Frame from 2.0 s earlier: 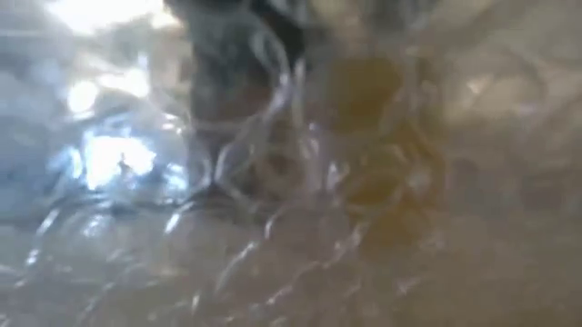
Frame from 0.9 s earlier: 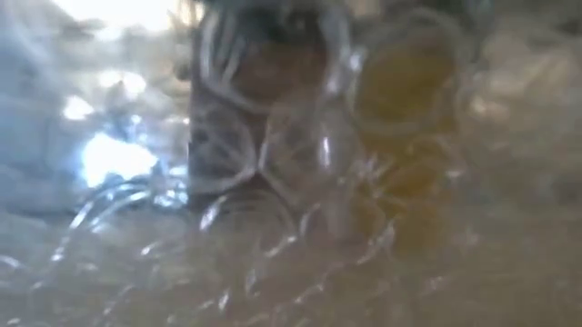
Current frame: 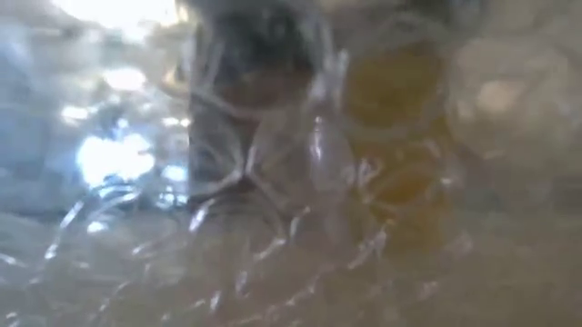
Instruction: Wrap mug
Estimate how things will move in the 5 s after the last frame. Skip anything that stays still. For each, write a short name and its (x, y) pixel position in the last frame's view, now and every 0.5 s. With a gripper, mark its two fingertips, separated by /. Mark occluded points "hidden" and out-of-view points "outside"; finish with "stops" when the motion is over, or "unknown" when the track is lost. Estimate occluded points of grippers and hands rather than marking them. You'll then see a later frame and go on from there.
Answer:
yellow mug: (399, 148) (405, 149) (412, 149) (420, 148) stops
bubble wrap sheet: (300, 160) (307, 161) (311, 160) (313, 159) (311, 158) (313, 158) stops
left gripper: (318, 64)/(246, 82) (330, 75)/(258, 95) (355, 59)/(273, 75) (371, 45)/(277, 58) (356, 56)/(264, 68) (356, 54)/(258, 70) (355, 51)/(253, 72) (359, 50)/(253, 79) (368, 50)/(259, 95) (373, 50)/(259, 98) (377, 42)/(274, 77)
right gripper: (405, 45)/(427, 41) (413, 53)/(441, 51) (412, 43)/(441, 41) (411, 32)/(437, 27) (427, 32)/(450, 27) (431, 39)/(455, 36) (434, 46)/(461, 45) (434, 54)/(462, 54) (427, 64)/(459, 64) (387, 45)/(409, 36) (424, 61)/(455, 58)

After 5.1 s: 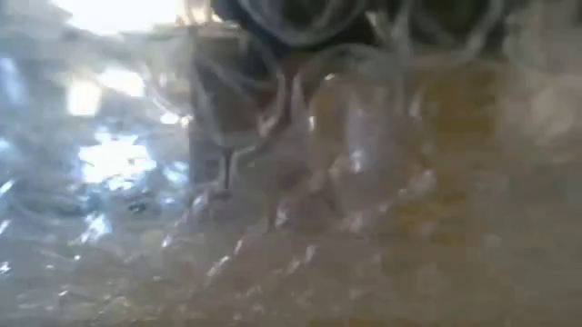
yellow mug: (424, 147) (422, 148) (421, 149) (420, 150) (420, 150) (420, 150) (415, 151) (410, 152) (406, 154) (406, 154) (412, 153)
bubble wrap sheet: (316, 158) (318, 155) (318, 153) (318, 151) (322, 148) (326, 145) (360, 145) (395, 145) (423, 145) (424, 145) (432, 140)
left gripper: (377, 41)/(277, 73) (377, 44)/(277, 69) (367, 47)/(270, 71) (349, 49)/(257, 76) (267, 68)/(194, 83) (168, 91)/(118, 91) (240, 79)/(195, 83) (311, 68)/(271, 75) (370, 61)/(332, 73) (371, 62)/(332, 75) (369, 63)/(316, 76)
right gripper: (432, 64)/(464, 62) (406, 54)/(431, 47) (394, 36)/(417, 30) (392, 14)/(414, 11) (442, 41)/(464, 44) (505, 82)/(527, 91) (493, 69)/(519, 83) (482, 56)/(511, 75) (480, 52)/(512, 75) (476, 48)/(504, 64) (449, 58)/(479, 64)

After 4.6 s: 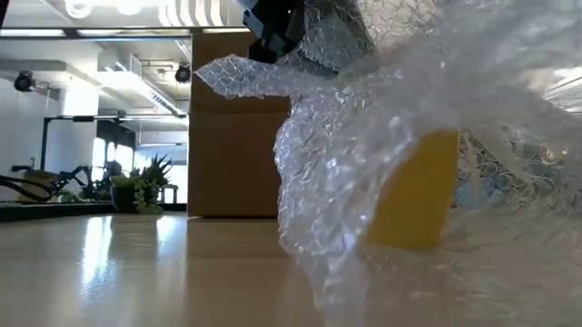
yellow mug: (406, 154) (413, 152) (423, 151) (427, 150) (424, 150) (419, 151) (415, 151) (421, 151) (421, 152) (416, 153) (413, 155)
bubble wrap sheet: (424, 145) (434, 139) (445, 136) (450, 136) (448, 138) (446, 142) (446, 145) (451, 146) (451, 147) (445, 146) (441, 146)
left gripper: (371, 62)/(332, 74) (369, 63)/(312, 76) (318, 28)/(269, 49) (263, 50)/(198, 41) (284, 79)/(217, 62) (342, 78)/(302, 86) (367, 77)/(338, 97) (363, 31)/(289, 64) (365, 21)/(282, 56) (376, 56)/(325, 79) (386, 76)/(353, 92)
right gripper: (473, 45)/(500, 59) (444, 62)/(474, 66) (429, 71)/(458, 71) (427, 73)/(455, 73) (421, 69)/(446, 67) (409, 62)/(433, 58) (407, 64)/(433, 60) (426, 74)/(453, 72) (427, 65)/(454, 65) (410, 44)/(437, 44) (400, 39)/(427, 39)

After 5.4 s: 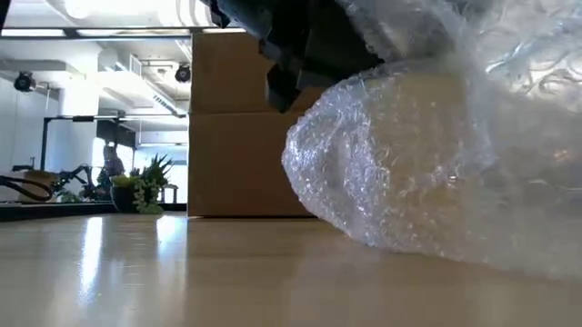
yellow mug: (413, 155) (418, 158) (419, 161) (417, 163) (417, 163) (417, 163) (417, 163) (416, 162) (409, 160) (392, 165) (377, 166)
bubble wrap sheet: (440, 147) (443, 139) (441, 134) (437, 130) (438, 130) (439, 129) (439, 127) (435, 127) (421, 133) (404, 149) (380, 154)
left gripper: (396, 73)/(359, 91) (335, 26)/(255, 62) (345, 26)/(276, 57) (388, 57)/(357, 73) (375, 84)/(351, 104) (377, 84)/(352, 104) (377, 84)/(353, 104) (378, 84)/(354, 104) (381, 87)/(357, 104) (391, 96)/(370, 108) (406, 70)/(387, 69)
right gripper: (400, 55)/(427, 55) (364, 35)/(395, 42) (370, 38)/(401, 45) (395, 52)/(426, 55) (402, 47)/(429, 48) (457, 34)/(485, 38) outside outside (398, 60)/(410, 67) (431, 92)/(443, 97) (431, 118)/(442, 124)

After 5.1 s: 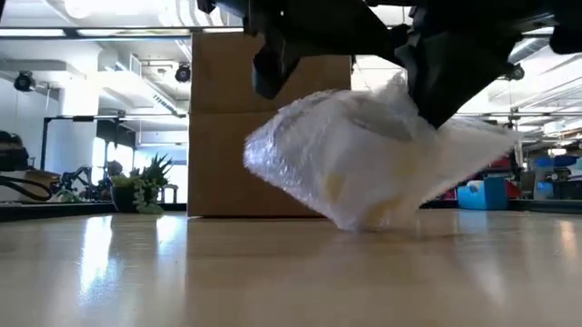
bubble wrap sheet: (375, 154) (355, 158) (366, 165) (376, 170) (382, 165) (388, 161) stops
left gripper: (409, 64)/(391, 59) (321, 114)/(300, 116) (333, 144)/(311, 153) (338, 173)/(322, 187) (325, 176)/(311, 187) (313, 179)/(301, 186) (325, 120)/(314, 127) (348, 92)/(332, 103) (354, 102)/(335, 115) (353, 104)/(335, 118) (358, 95)/(341, 103)
right gripper: (429, 123)/(439, 129) (411, 129)/(419, 134) (409, 125)/(421, 127) (375, 136)/(396, 136) (372, 129)/(394, 129) (369, 121)/(392, 121) (368, 117)/(391, 117) (376, 112)/(399, 112) (385, 90)/(401, 88) (376, 99)/(394, 98) (373, 103)/(390, 100)

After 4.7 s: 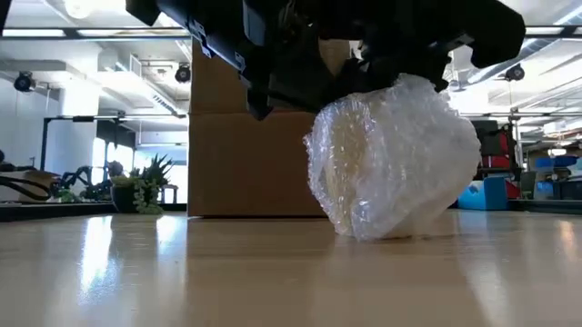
yellow mug: (384, 165) (384, 165) (385, 165) (385, 165) (385, 165) (374, 164) (378, 163) (386, 163) (394, 164) (397, 168) (398, 169)
bubble wrap sheet: (390, 157) (390, 157) (392, 157) (392, 157) (392, 157) (377, 154) (378, 154) (384, 156) (376, 159) stops
left gripper: (353, 104)/(335, 118) (361, 88)/(346, 94) (358, 88)/(342, 103) (361, 57)/(350, 71) (374, 66)/(364, 77) (362, 98)/(324, 125) (343, 118)/(312, 142) (324, 134)/(310, 149) (321, 115)/(310, 128) (341, 58)/(330, 72) (359, 45)/(350, 60)
right gripper: (368, 114)/(391, 114) (376, 95)/(389, 91) (392, 83)/(402, 86) (429, 105)/(442, 107) (444, 127)/(460, 128) (435, 150)/(463, 146) (433, 153)/(465, 148) (434, 151)/(468, 146) (438, 151)/(471, 150) (440, 147)/(472, 152) (441, 141)/(471, 147)

